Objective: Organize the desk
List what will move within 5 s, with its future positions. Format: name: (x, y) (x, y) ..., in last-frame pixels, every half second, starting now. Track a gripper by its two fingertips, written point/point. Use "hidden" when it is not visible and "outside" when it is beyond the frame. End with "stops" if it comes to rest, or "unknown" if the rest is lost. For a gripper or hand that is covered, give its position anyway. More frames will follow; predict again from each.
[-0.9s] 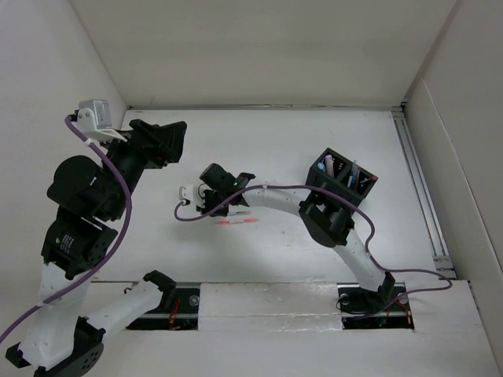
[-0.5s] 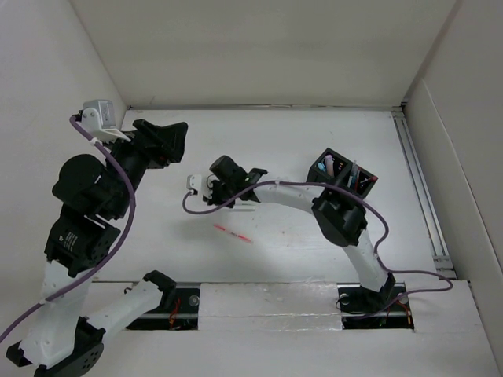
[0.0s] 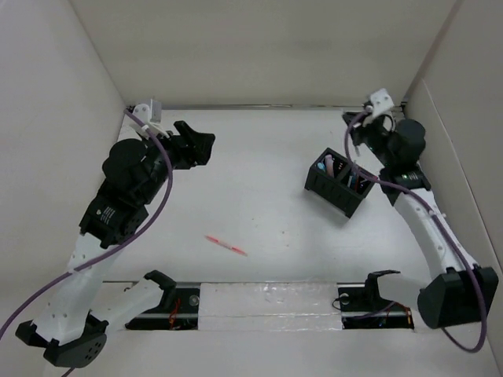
pink-red pen: (226, 245) (221, 254) (218, 259) (217, 262) (217, 263) (221, 260) hidden (331, 141) (353, 159) (357, 178) (358, 181)
clear teal pen: (356, 141) (353, 166) (352, 175) stops
robot's left gripper: (191, 135)/(212, 134) (207, 136)/(226, 136) (205, 136)/(224, 136) (191, 120)/(211, 118) (167, 122)/(187, 119) (166, 126)/(186, 123) (167, 127)/(188, 124) (197, 133)/(218, 133) (223, 169)/(242, 169) (224, 163)/(244, 164) (224, 144)/(247, 146)
robot's right gripper: (342, 114)/(343, 113) (351, 146)/(352, 145) (350, 144)/(362, 139) (231, 209)/(233, 200) (200, 262)/(199, 247) (204, 259)/(205, 253) (208, 251)/(208, 251) (294, 128)/(294, 128) (355, 140)/(355, 140) (356, 149)/(373, 143) (310, 131)/(310, 131)

